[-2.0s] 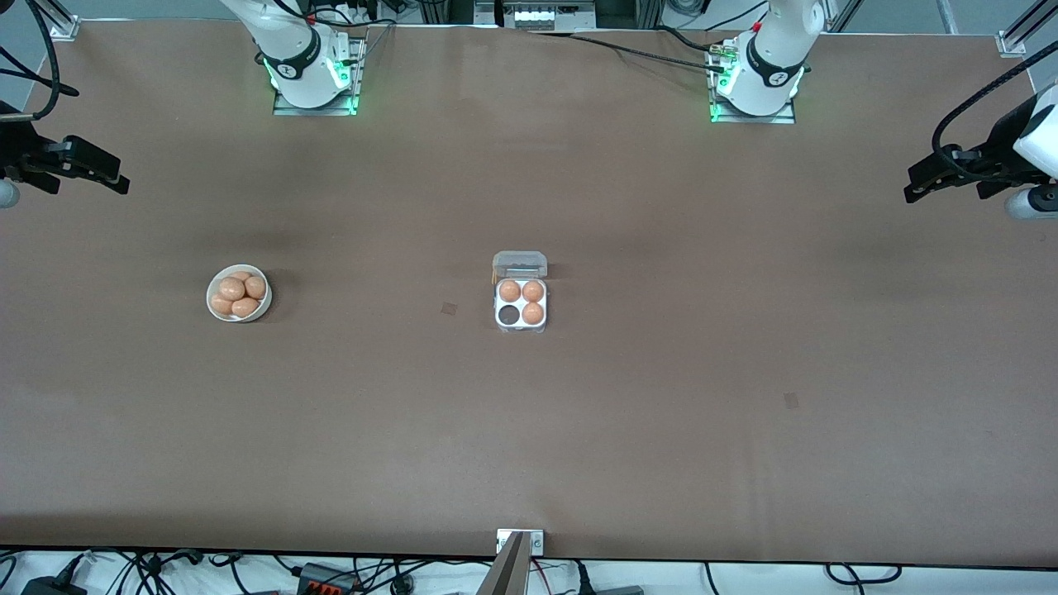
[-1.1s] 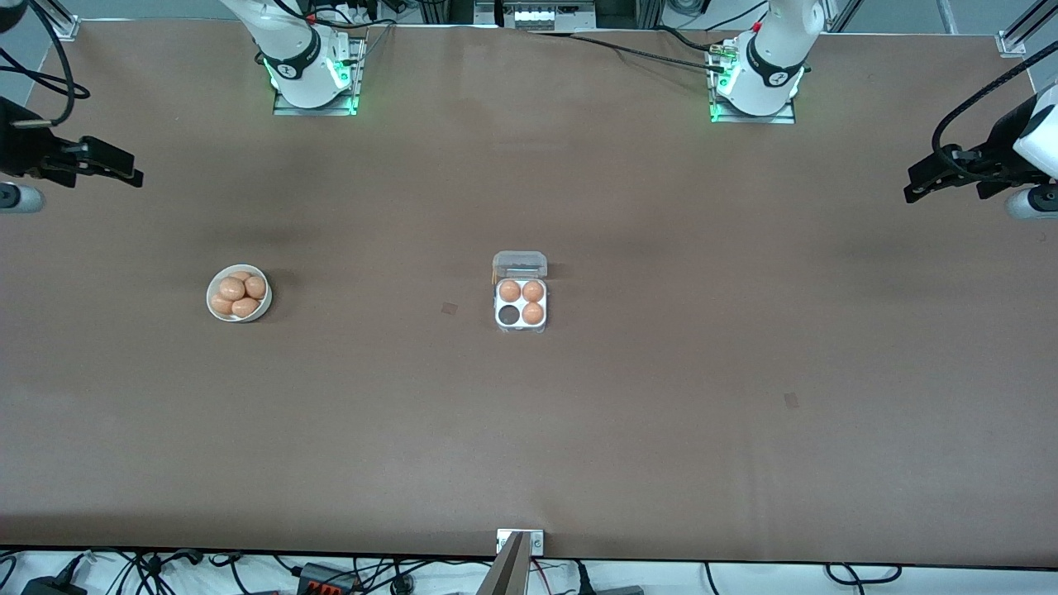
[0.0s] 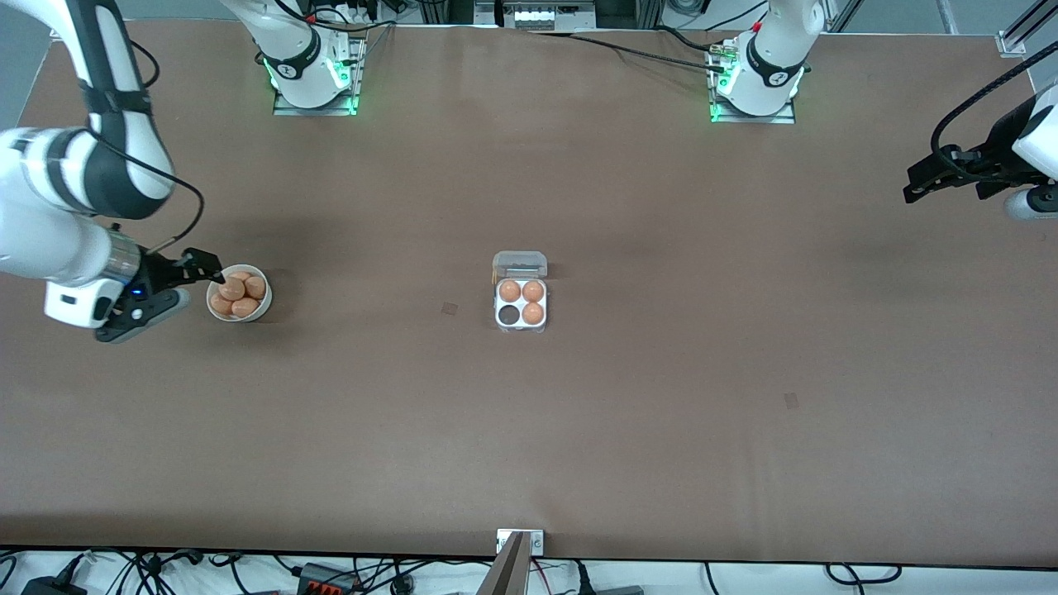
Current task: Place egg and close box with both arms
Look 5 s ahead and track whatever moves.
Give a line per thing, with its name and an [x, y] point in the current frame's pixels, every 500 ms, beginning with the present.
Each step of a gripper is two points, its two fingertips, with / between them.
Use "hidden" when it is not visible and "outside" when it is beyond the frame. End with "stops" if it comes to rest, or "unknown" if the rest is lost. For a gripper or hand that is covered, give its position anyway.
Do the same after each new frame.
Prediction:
brown egg: [231, 289] [231, 289] [231, 289] [232, 289] [233, 289] hidden hidden hidden hidden hidden [512, 316]
robot's right gripper: [172, 304]/[218, 280] [208, 305]/[240, 270] [212, 305]/[239, 270] [226, 303]/[243, 281] [227, 301]/[241, 283] [247, 305]/[263, 286] [353, 309]/[371, 292] [457, 319]/[477, 306] [501, 310]/[520, 297] [506, 322]/[524, 309] [505, 327]/[524, 314]

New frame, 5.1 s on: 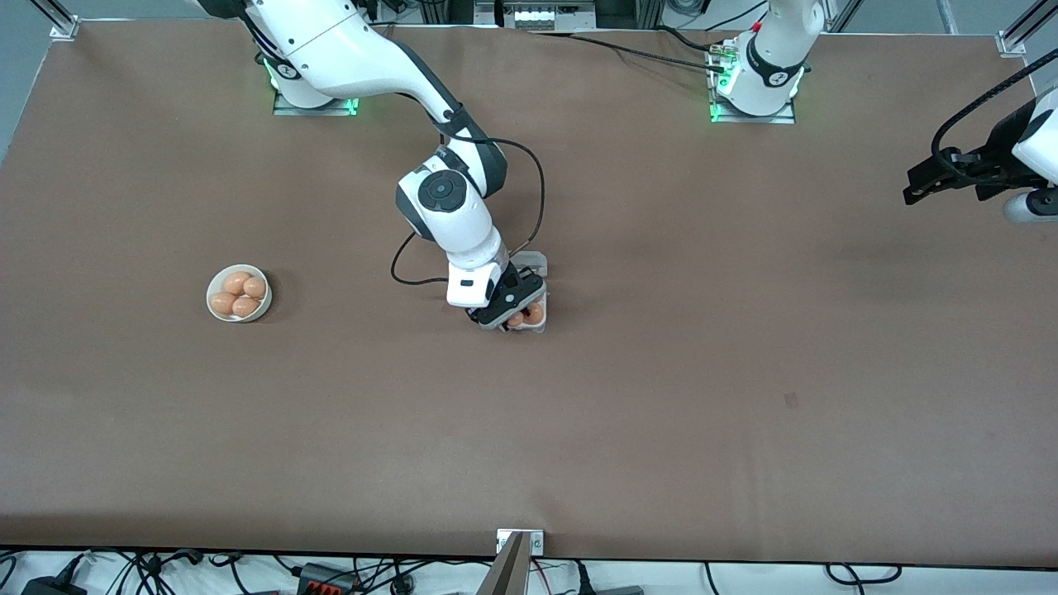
robot's left gripper: [909, 198]/[976, 195] [909, 198]/[976, 195] [909, 198]/[976, 195] [896, 194]/[963, 192] [859, 179]/[924, 183] [826, 166]/[889, 173] [800, 160]/[860, 171] [759, 154]/[811, 169] [665, 147]/[711, 159] [588, 154]/[631, 161] [548, 176]/[589, 180]
robot's right gripper: [505, 327]/[524, 314] [493, 330]/[530, 305] [423, 314]/[468, 294] [279, 282]/[336, 276] [129, 247]/[190, 236] [80, 229]/[139, 222] [60, 202]/[123, 198] [61, 205]/[123, 202] [43, 203]/[103, 204] stops

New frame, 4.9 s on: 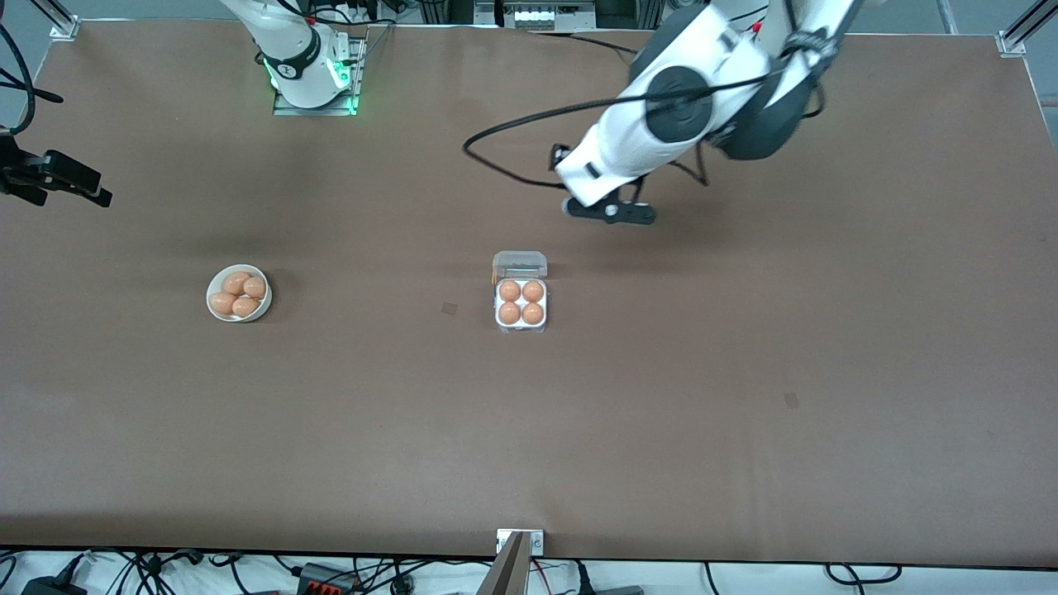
robot's left gripper: [560, 170]/[601, 175] [539, 186]/[567, 189] [528, 198]/[538, 200] [527, 209]/[527, 209] [524, 222]/[525, 222] [521, 238]/[521, 238] [521, 265]/[522, 265] [533, 277]/[536, 277] [607, 282]/[627, 285] [668, 283]/[714, 289] [769, 265]/[822, 276]

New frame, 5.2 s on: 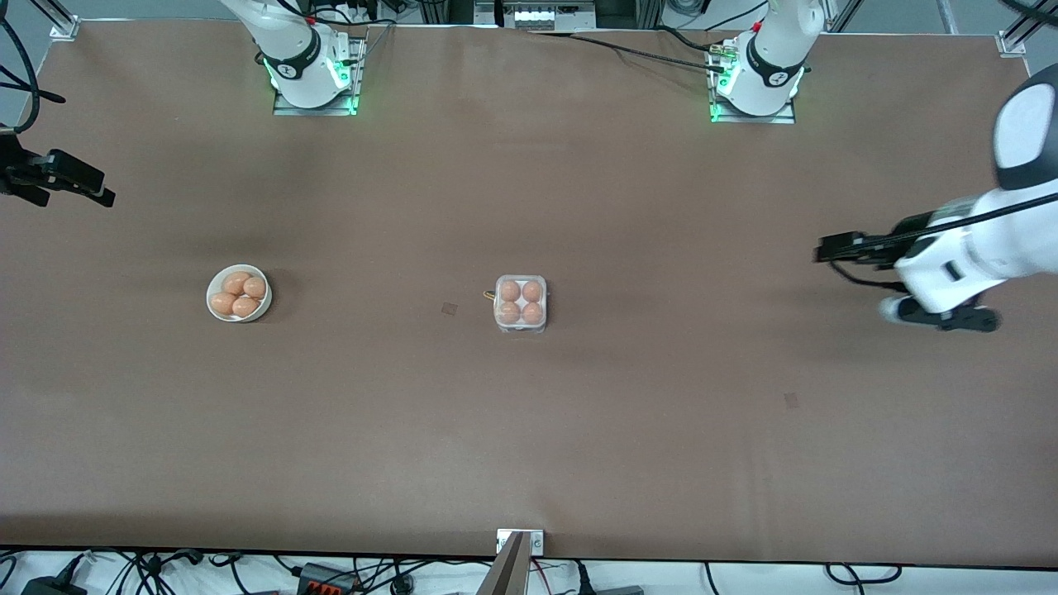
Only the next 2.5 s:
robot's left gripper: [818, 255]/[874, 263] [875, 230]/[939, 233] [883, 225]/[949, 226] [875, 196]/[939, 197] [878, 194]/[943, 193] [883, 193]/[947, 193]

